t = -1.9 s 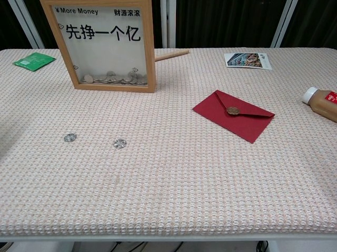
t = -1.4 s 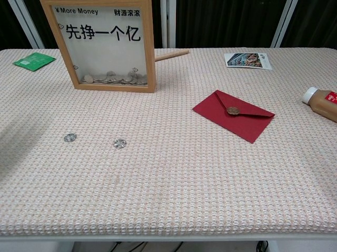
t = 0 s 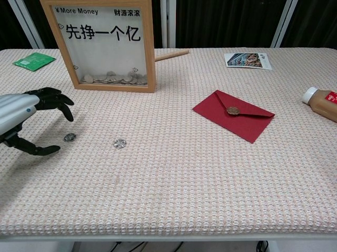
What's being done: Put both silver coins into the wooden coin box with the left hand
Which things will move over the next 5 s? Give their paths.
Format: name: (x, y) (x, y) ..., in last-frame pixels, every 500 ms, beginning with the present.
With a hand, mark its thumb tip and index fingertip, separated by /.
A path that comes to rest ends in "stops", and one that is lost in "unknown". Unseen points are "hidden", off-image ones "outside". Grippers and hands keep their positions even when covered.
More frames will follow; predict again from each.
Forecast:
silver coin: (70, 138) (70, 138) (70, 138) (70, 138) (71, 138) (71, 138) (73, 136) (72, 135) (71, 132) (67, 123) (62, 112)
left robot hand: (60, 148)/(72, 120) (64, 149)/(71, 129) (66, 146)/(72, 131) (65, 145)/(71, 135) (66, 143)/(73, 137) (69, 140)/(76, 137) (72, 139)/(78, 134) (74, 137)/(78, 126) (73, 133)/(74, 128) (68, 124)/(69, 122) (63, 113)/(64, 111)

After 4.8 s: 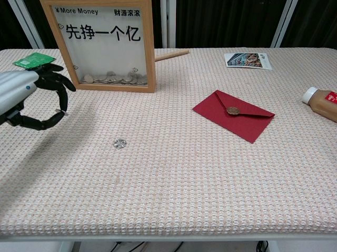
silver coin: (62, 112) hidden hidden hidden hidden (130, 79) stops
left robot hand: (63, 113)/(64, 111) outside outside outside outside outside (52, 67)/(70, 50) (62, 109)/(77, 90) (93, 148)/(106, 127) (114, 153)/(130, 133) (113, 151)/(128, 135)

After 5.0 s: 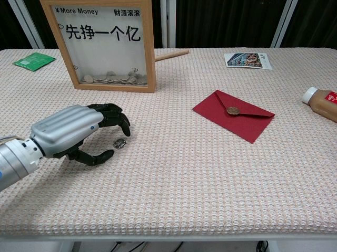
silver coin: (120, 143) (120, 143) (120, 144) (122, 141) (122, 142) (121, 138) (121, 129) (117, 116) hidden hidden hidden
left robot hand: (113, 151)/(128, 135) (113, 151)/(123, 141) (113, 150)/(123, 143) (116, 146)/(125, 141) (119, 144)/(127, 131) (119, 137)/(123, 133) (119, 128)/(121, 126) (114, 114)/(115, 113) outside outside outside

